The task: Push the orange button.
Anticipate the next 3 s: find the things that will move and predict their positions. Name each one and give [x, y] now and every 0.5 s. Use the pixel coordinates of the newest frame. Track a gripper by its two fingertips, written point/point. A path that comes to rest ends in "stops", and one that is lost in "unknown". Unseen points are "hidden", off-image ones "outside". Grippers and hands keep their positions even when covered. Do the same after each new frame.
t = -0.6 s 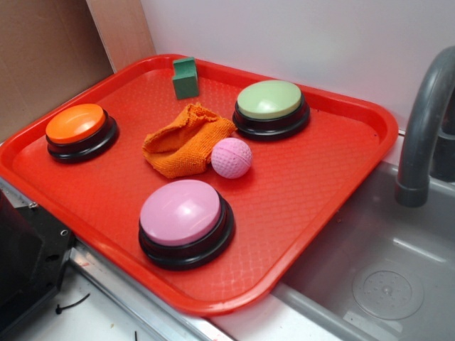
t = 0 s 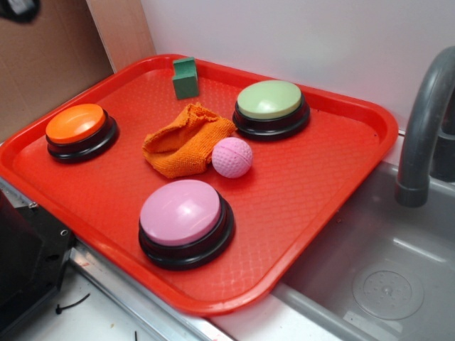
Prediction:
robot's right gripper: outside/[26, 18] [16, 72]/[67, 78] [55, 118]/[98, 127] [60, 115]/[99, 124] [48, 99]/[90, 107] [38, 79]/[81, 86] [27, 67]/[71, 73]

